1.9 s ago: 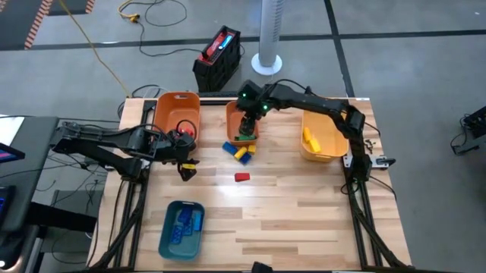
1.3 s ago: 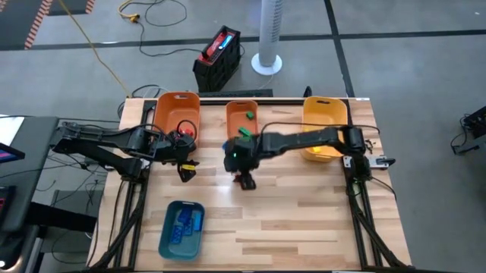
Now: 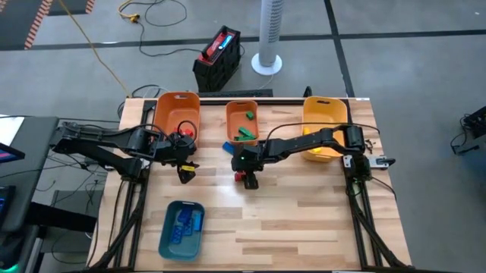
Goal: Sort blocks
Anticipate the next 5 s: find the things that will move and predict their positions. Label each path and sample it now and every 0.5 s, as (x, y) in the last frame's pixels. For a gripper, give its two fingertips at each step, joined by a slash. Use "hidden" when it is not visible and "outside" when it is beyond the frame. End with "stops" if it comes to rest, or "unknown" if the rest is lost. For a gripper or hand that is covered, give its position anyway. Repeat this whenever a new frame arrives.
red block: (242, 177) (244, 178) (243, 177) (241, 176) (222, 149) (215, 148) (213, 151) (209, 149) (191, 139) (176, 130) (177, 135)
robot's left gripper: (194, 154)/(199, 166) (194, 154)/(199, 166) (194, 154)/(199, 166) (194, 154)/(199, 166) (208, 162)/(211, 174) (219, 154)/(222, 166) (222, 152)/(225, 163) (223, 154)/(224, 160) (200, 138)/(203, 143) (178, 139)/(182, 142) (176, 143)/(180, 145)
robot's right gripper: (238, 180)/(237, 169) (237, 181)/(236, 170) (241, 182)/(240, 174) (238, 180)/(237, 174) (214, 149)/(215, 143) (210, 153)/(210, 147) (208, 156)/(208, 149) (209, 159)/(209, 150) (224, 138)/(226, 127) (226, 142)/(229, 133) (226, 151)/(228, 141)

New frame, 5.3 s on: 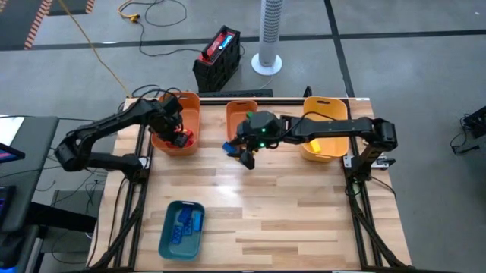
robot's left gripper: (174, 143)/(181, 146) (182, 128)/(189, 132) (191, 131)/(197, 137) (194, 138)/(199, 145) (194, 140)/(199, 147) (192, 138)/(197, 145) (192, 138)/(198, 145) (192, 139)/(198, 146) (192, 139)/(198, 146) (192, 139)/(198, 146) (199, 155)/(202, 165)
robot's right gripper: (227, 154)/(229, 144) (247, 171)/(246, 160) (250, 174)/(248, 164) (246, 167)/(244, 157) (247, 169)/(246, 158) (249, 181)/(247, 174) (247, 180)/(245, 171) (251, 184)/(246, 169) (253, 186)/(247, 174) (250, 182)/(248, 178) (247, 177)/(245, 170)

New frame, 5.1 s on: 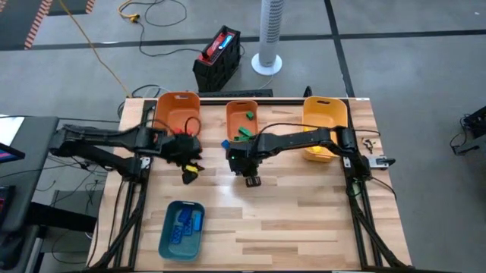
dark blue block: hidden hidden (216, 165) (213, 166) (213, 166) (197, 181) (183, 210) (183, 216) stops
robot's left gripper: (202, 159)/(205, 169) (207, 157)/(210, 167) (208, 160)/(211, 172) (215, 158)/(217, 175) (215, 163)/(216, 171) (205, 171)/(205, 178) (172, 208)/(174, 215) (178, 208)/(181, 214) (178, 208)/(183, 218) (184, 182)/(189, 189) (183, 178)/(189, 185)
robot's right gripper: (244, 174)/(243, 168) (223, 169)/(222, 162) (219, 169)/(219, 161) (215, 170)/(214, 162) (218, 171)/(217, 163) (227, 170)/(227, 158) (230, 162)/(231, 149) (229, 164)/(230, 151) (230, 164)/(229, 151) (235, 168)/(232, 156) (233, 157)/(231, 147)

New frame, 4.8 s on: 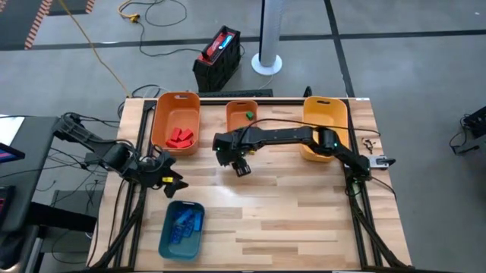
long yellow block: hidden hidden hidden hidden hidden hidden hidden (273, 106) (295, 106) hidden hidden
robot's right gripper: (234, 162)/(231, 151) (238, 160)/(234, 151) (240, 161)/(237, 154) (241, 162)/(239, 157) (228, 153)/(227, 148) (235, 139)/(236, 133) (262, 127)/(264, 121) (260, 106)/(262, 101) (287, 109)/(290, 105) (303, 128)/(306, 125) (304, 136)/(309, 132)

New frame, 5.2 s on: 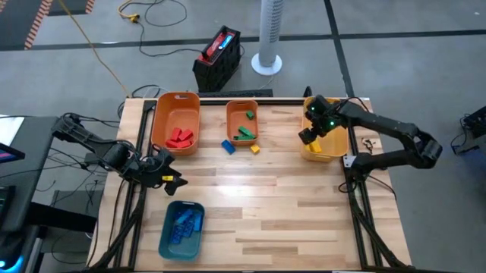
robot's left gripper: (182, 175)/(188, 182) (182, 175)/(188, 182) (182, 180)/(187, 187) (181, 182)/(186, 189) (181, 182)/(186, 189) (180, 185)/(184, 192) stops
robot's right gripper: (303, 139)/(311, 134) (278, 133)/(286, 127) (262, 156)/(270, 149) (256, 160)/(265, 153) (247, 148)/(257, 141) (246, 157)/(255, 150) (246, 156)/(252, 152) (257, 163)/(262, 157) (291, 141)/(296, 137) (315, 139)/(321, 136) (311, 145)/(320, 141)

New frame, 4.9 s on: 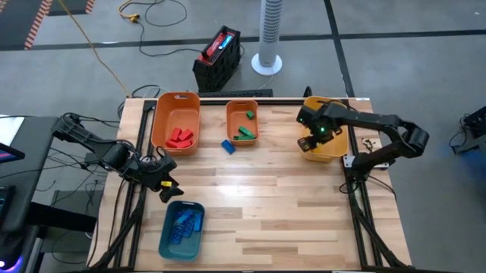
blue block: (228, 146) (228, 146) (228, 146) (228, 146) (228, 146) (228, 146) (228, 146) (227, 164) (229, 171) stops
robot's left gripper: (179, 186)/(184, 193) (184, 178)/(189, 186) (199, 168)/(202, 179) (202, 161)/(206, 172) (195, 162)/(200, 171) (195, 164)/(200, 174) stops
robot's right gripper: (312, 148)/(321, 143) (283, 122)/(292, 117) (251, 150)/(257, 141) (228, 169)/(232, 159) (228, 163)/(233, 156) (226, 152)/(231, 146) (225, 153)/(230, 147) (227, 168)/(231, 163) (227, 176)/(230, 167) (226, 176)/(231, 163) (230, 182)/(234, 170)

